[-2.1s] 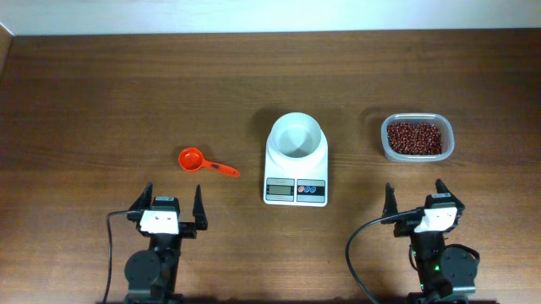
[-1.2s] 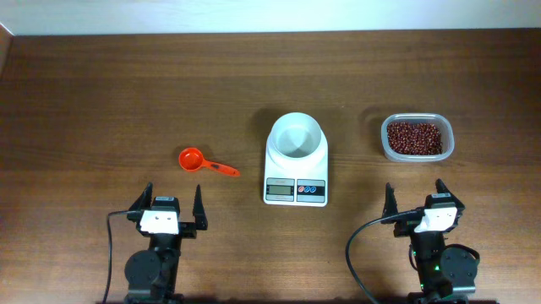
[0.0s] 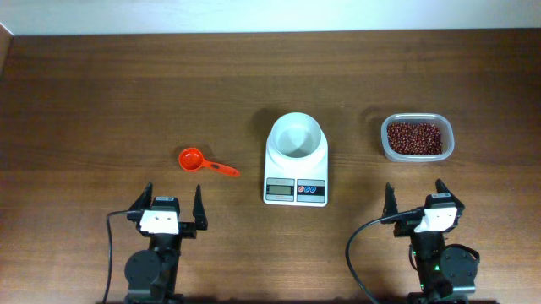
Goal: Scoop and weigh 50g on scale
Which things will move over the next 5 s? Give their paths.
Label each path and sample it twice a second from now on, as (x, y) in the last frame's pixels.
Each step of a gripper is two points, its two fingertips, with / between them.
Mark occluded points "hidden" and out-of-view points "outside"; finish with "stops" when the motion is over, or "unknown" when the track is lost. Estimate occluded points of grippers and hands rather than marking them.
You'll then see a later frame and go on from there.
orange measuring scoop: (206, 164) (206, 164) (206, 164) (206, 164) (206, 164) (206, 164) (206, 164) (206, 164) (206, 164) (206, 166) (200, 178)
robot's left gripper: (150, 184)/(196, 186) (151, 184)/(196, 186) (160, 186)/(206, 193) (197, 187)/(235, 199) (160, 171)/(196, 148) (174, 174)/(190, 153) (174, 174)/(185, 158) (178, 169)/(184, 160) (187, 164)/(187, 164) (177, 169)/(177, 169) (174, 179)/(174, 179)

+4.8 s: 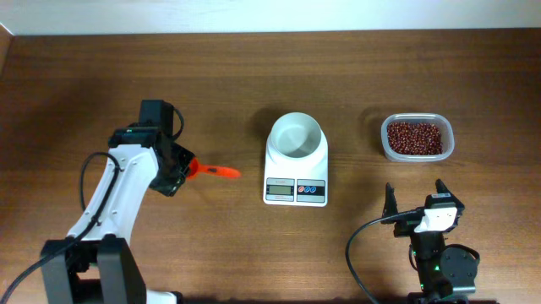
orange measuring scoop: (206, 168) (191, 194) (211, 204) (229, 205) (233, 210) (236, 209) (239, 208) (243, 211) (253, 213) (266, 213) (279, 213)
robot's left gripper: (179, 176)/(179, 176) (161, 205)/(161, 205) (193, 206)/(193, 206) (204, 212)/(204, 212) (211, 220)/(211, 220) (212, 218)/(212, 218) (214, 212)/(214, 212) (221, 215)/(221, 215) (223, 216)/(223, 216) (237, 217)/(237, 217) (224, 234)/(249, 200)
robot's right gripper: (389, 184)/(435, 181) (372, 189)/(402, 184) (345, 215)/(354, 210) (269, 226)/(283, 214) (255, 219)/(268, 212) (255, 220)/(268, 214) (255, 220)/(268, 215) (255, 223)/(267, 217) (257, 221)/(265, 218) (261, 216)/(264, 214) (267, 219)/(267, 219)

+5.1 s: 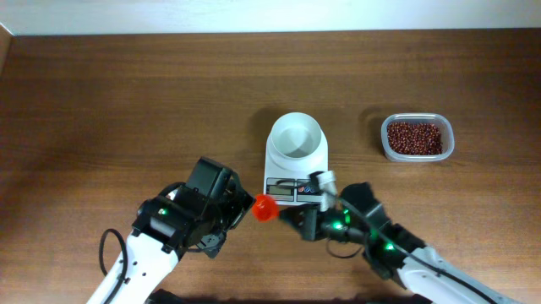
orange measuring scoop: (281, 213) (306, 220) (321, 224) (323, 220) (328, 212) (333, 204) (361, 187) (358, 187) (338, 200) (336, 200) (338, 195)
robot's left gripper: (224, 235)/(249, 199) (224, 235)/(249, 199) (224, 235)/(249, 199) (224, 235)/(249, 199) (222, 236)/(248, 201) (220, 235)/(246, 200) (244, 188)/(244, 188) (224, 186)/(265, 189) stops
robot's right gripper: (280, 215)/(280, 215) (334, 213)/(334, 213) (330, 231)/(330, 231) (329, 224)/(329, 224) (334, 213)/(334, 213) (337, 208)/(337, 208) (363, 189)/(363, 189) (366, 192)/(366, 192) (345, 205)/(345, 205) (345, 199)/(345, 199) (351, 192)/(351, 192)

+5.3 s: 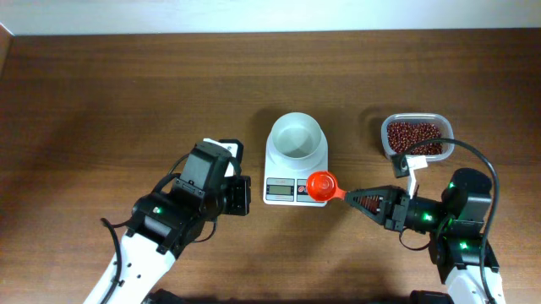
orange measuring scoop: (339, 193) (356, 181) (395, 166) (395, 166) (395, 166) (395, 165) (394, 167) (357, 195) (331, 212) (341, 180) (355, 145)
robot's left gripper: (245, 185)/(245, 185) (279, 192)/(279, 192) (298, 182)/(298, 182) (299, 186)/(299, 186) (301, 186)/(301, 186) (299, 186)/(299, 186) (281, 186)/(281, 186) (256, 187)/(256, 187) (256, 187)/(256, 187) (256, 187)/(256, 187) (282, 183)/(282, 183)
robot's right gripper: (347, 196)/(347, 196) (367, 180)/(367, 180) (402, 173)/(402, 173) (402, 173)/(402, 173) (402, 172)/(402, 172) (403, 172)/(403, 172) (403, 172)/(403, 172) (362, 198)/(362, 198) (337, 219)/(337, 219) (342, 189)/(342, 189) (364, 144)/(364, 144)

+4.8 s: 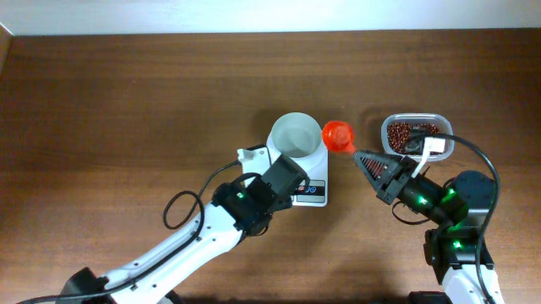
orange measuring scoop: (352, 149) (358, 142) (358, 143) (356, 144) (360, 142) (379, 134) (378, 134) (377, 135) (377, 135) (375, 137) (371, 140)
robot's left gripper: (267, 186)/(267, 186) (287, 182)/(287, 182) (297, 184)/(297, 184) (300, 189)/(300, 189) (268, 171)/(268, 171) (298, 190)/(298, 190) stops
robot's right gripper: (357, 153)/(357, 153) (361, 145)/(361, 145) (361, 146)/(361, 146) (359, 147)/(360, 147) (365, 143)/(365, 143) (382, 137)/(382, 137) (381, 139)/(382, 139) (381, 139)/(381, 139) (381, 139)/(381, 139) (381, 139)/(381, 139) (375, 143)/(375, 143)

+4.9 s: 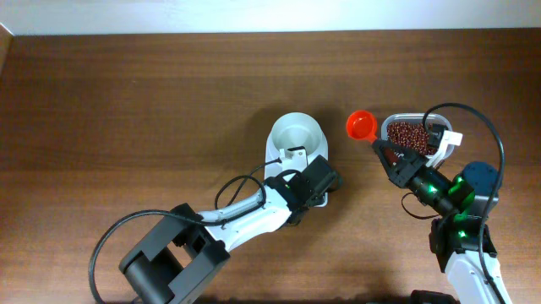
orange measuring scoop: (372, 139) (369, 141) (369, 142) (358, 154) (350, 161) (357, 151) (371, 139) (404, 122) (417, 135) (414, 159) (412, 165)
robot's left gripper: (299, 185)/(299, 185) (283, 203)/(283, 203) (187, 178)/(216, 169) (177, 164)/(230, 182) (209, 185)/(239, 235) (216, 166)/(233, 214) (281, 165)/(293, 216) (262, 140)/(301, 175) (222, 161)/(255, 193) (226, 164)/(252, 203) (217, 166)/(239, 208)
robot's right gripper: (377, 142)/(377, 142) (374, 144)/(374, 144) (373, 145)/(373, 145) (367, 150)/(367, 150) (363, 165)/(363, 165) (384, 156)/(384, 156) (369, 144)/(369, 144) (398, 129)/(398, 129) (413, 135)/(413, 135) (413, 163)/(413, 163) (412, 166)/(413, 166)

